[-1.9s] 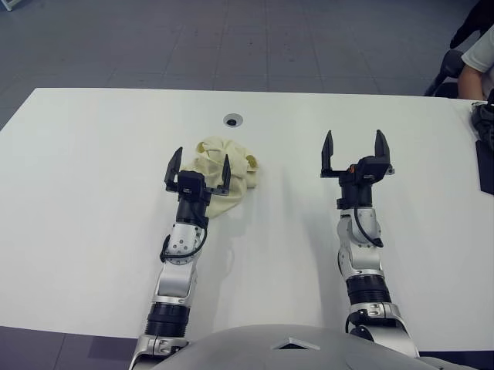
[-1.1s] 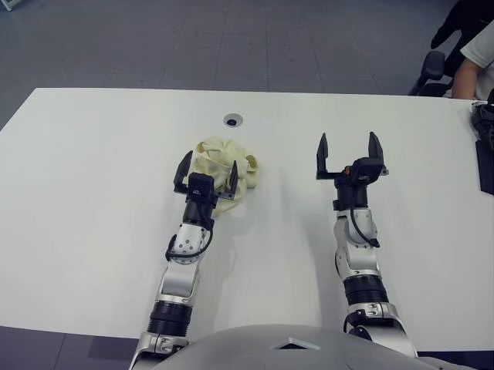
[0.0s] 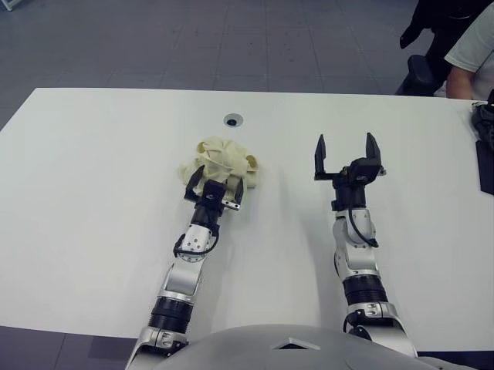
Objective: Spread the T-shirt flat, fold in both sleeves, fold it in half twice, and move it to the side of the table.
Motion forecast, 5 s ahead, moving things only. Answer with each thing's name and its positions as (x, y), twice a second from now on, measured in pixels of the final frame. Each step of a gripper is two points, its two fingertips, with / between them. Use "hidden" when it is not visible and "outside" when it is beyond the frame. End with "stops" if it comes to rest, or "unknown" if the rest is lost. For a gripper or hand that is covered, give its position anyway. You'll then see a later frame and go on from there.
pale yellow T-shirt: (221, 173) (225, 166) (258, 229) (269, 252) (266, 248) (265, 247) (264, 246) (250, 229) (237, 212) stops
left gripper: (204, 165)/(242, 178) (217, 160)/(253, 177) (241, 214)/(262, 253) (246, 236)/(260, 280) (240, 237)/(249, 275) (242, 243)/(246, 266) (238, 229)/(239, 238) (211, 169)/(215, 178) (203, 127)/(208, 136) (228, 124)/(233, 132) (248, 124)/(254, 131)
right gripper: (322, 134)/(368, 133) (322, 135)/(368, 134) (349, 126)/(400, 127) (361, 122)/(414, 124) (362, 122)/(415, 123) (363, 124)/(416, 125) (350, 127)/(403, 123) (306, 172)/(347, 142) (264, 217)/(292, 173) (234, 227)/(261, 193) (211, 231)/(235, 208)

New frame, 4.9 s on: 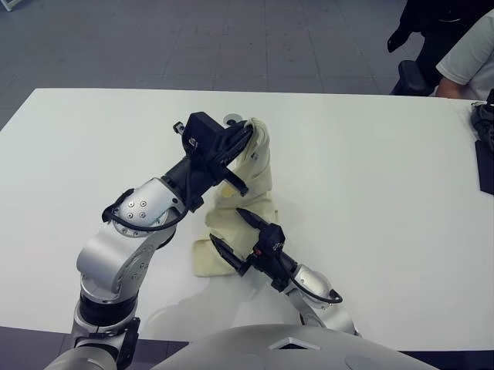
pale yellow T-shirt: (239, 209) (242, 214) (242, 216) (235, 202) (241, 185) (267, 85) (189, 70) (226, 76) (298, 80) (257, 136) (238, 179)
left gripper: (247, 121)/(252, 128) (254, 135)/(259, 142) (253, 139)/(258, 145) (216, 109)/(221, 115) (182, 106)/(188, 112) (189, 25)/(195, 27) (198, 3)/(203, 7) (228, 2)/(233, 6) (263, 0)/(269, 1) (234, 120)/(239, 123) (238, 246)/(240, 252)
right gripper: (210, 234)/(236, 208) (216, 219)/(230, 206) (220, 205)/(224, 203) (225, 199)/(228, 196) (285, 148)/(289, 144) (366, 24)/(371, 23) (406, 0)/(423, 0) (376, 79)/(391, 64) (329, 178)/(341, 145) (297, 212)/(314, 161) (285, 225)/(302, 174)

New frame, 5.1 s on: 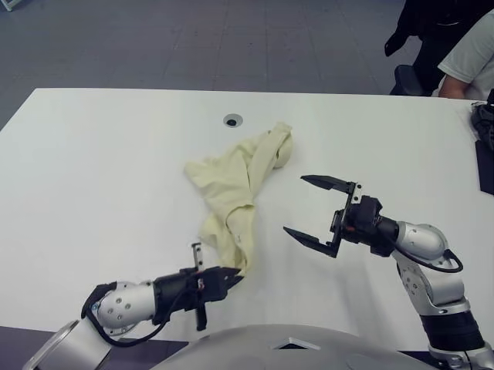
pale yellow T-shirt: (237, 187) (232, 214) (232, 212) (232, 212) (239, 174) (256, 76) (271, 115) (275, 168) (263, 241) (261, 260) (261, 261)
left gripper: (241, 270)/(243, 277) (220, 310)/(219, 318) (222, 301)/(222, 310) (224, 300)/(223, 308) (204, 206)/(206, 212) (171, 13)/(175, 16) (206, 76)/(209, 80) (222, 164)/(224, 168) (209, 288)/(211, 292) (225, 275)/(221, 301) (231, 225)/(228, 265)
right gripper: (283, 227)/(300, 177) (260, 219)/(264, 177) (247, 242)/(240, 224) (237, 227)/(233, 223) (262, 163)/(259, 157) (338, 29)/(339, 20) (339, 81)/(339, 75) (332, 159)/(332, 155) (316, 276)/(315, 271) (328, 268)/(326, 245) (329, 266)/(326, 226)

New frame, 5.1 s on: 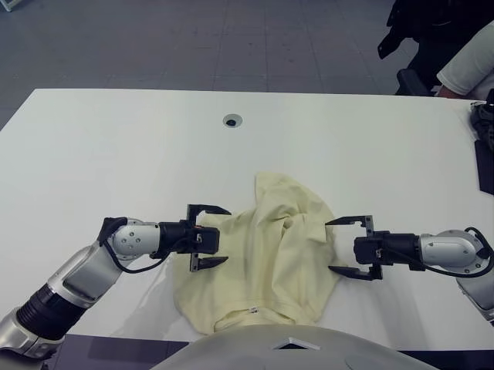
pale yellow T-shirt: (261, 261) (274, 252) (279, 254) (279, 254) (279, 254) (262, 274) (258, 273) (255, 272) (254, 272) (254, 272) (262, 264)
left gripper: (232, 214)/(228, 257) (226, 210)/(227, 254) (241, 198)/(245, 246) (259, 108)/(273, 153) (285, 137)/(283, 173) (226, 133)/(224, 174) (225, 140)/(222, 184) (224, 148)/(221, 193) stops
right gripper: (328, 267)/(325, 224) (356, 256)/(352, 213) (357, 255)/(355, 210) (337, 223)/(340, 179) (333, 230)/(330, 190) (337, 281)/(324, 234) (327, 253)/(319, 210) (317, 225)/(315, 185) (320, 201)/(320, 163) (313, 223)/(311, 183) (329, 185)/(331, 149)

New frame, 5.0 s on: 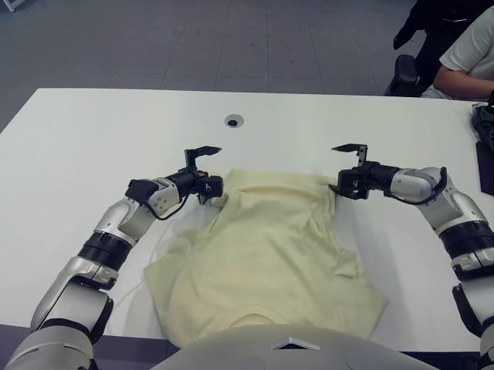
pale yellow T-shirt: (262, 264) (270, 250) (270, 245) (269, 246) (274, 243) (282, 237) (285, 234) (288, 232) (288, 230) (286, 228) (285, 227)
left gripper: (222, 148)/(220, 193) (228, 127)/(231, 167) (222, 119)/(228, 160) (197, 137)/(205, 169) (192, 151)/(200, 185) (219, 160)/(225, 195) (231, 170)/(235, 205) (244, 180)/(245, 214) (232, 194)/(224, 224) (204, 211)/(183, 233) (187, 224)/(161, 237)
right gripper: (329, 185)/(331, 149) (332, 167)/(342, 132) (323, 150)/(342, 114) (305, 181)/(320, 144) (303, 198)/(313, 161) (306, 190)/(319, 153) (309, 176)/(325, 141) (312, 162)/(331, 130) (323, 152)/(352, 120) (340, 145)/(383, 113) (351, 140)/(406, 108)

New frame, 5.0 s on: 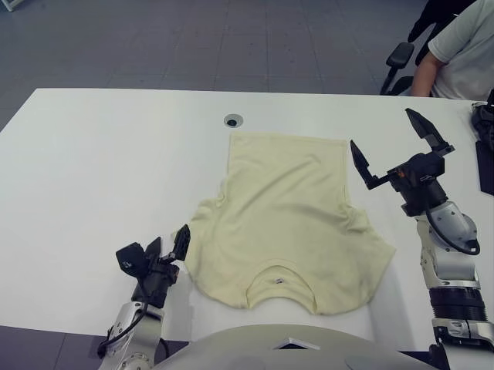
left gripper: (187, 224)/(161, 237) (181, 228)/(170, 234) (178, 233)/(174, 234) (190, 219)/(187, 220) (242, 229)/(239, 228) (259, 247)/(256, 246) (232, 219)/(213, 215) (205, 190)/(170, 184) (178, 161)/(127, 153) (189, 168)/(140, 158) (192, 172)/(144, 162)
right gripper: (351, 140)/(406, 108) (347, 143)/(401, 111) (343, 145)/(397, 113) (341, 145)/(394, 113) (338, 147)/(390, 116) (337, 150)/(387, 119) (350, 185)/(388, 157) (364, 221)/(389, 196) (377, 257)/(389, 234) (382, 254)/(388, 243) (391, 251)/(392, 248)

